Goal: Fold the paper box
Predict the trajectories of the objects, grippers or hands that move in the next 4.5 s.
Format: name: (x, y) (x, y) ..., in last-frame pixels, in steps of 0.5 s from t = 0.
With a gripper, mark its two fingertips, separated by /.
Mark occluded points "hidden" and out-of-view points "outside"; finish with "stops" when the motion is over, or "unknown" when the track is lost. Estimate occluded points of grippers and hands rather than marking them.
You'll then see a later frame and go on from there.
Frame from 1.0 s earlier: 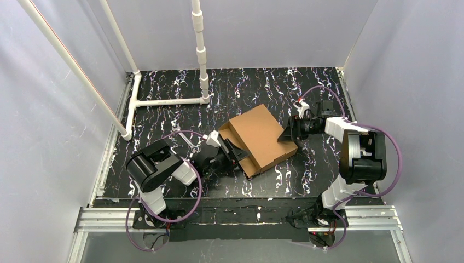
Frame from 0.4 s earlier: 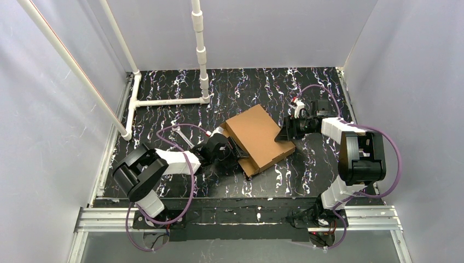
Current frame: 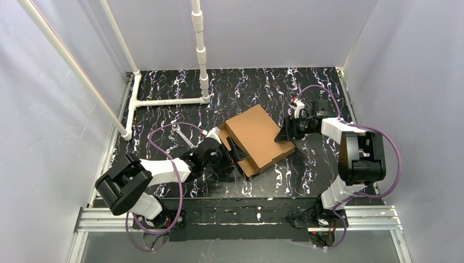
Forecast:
robot's left gripper: (235, 162)/(248, 155) (240, 164)/(252, 154) (246, 161)/(252, 154) (241, 162)/(253, 151) (224, 160)/(240, 151) (225, 146)/(237, 136) (234, 133)/(236, 131) (231, 139)/(241, 131) (220, 130)/(231, 121) (226, 123)/(232, 120)

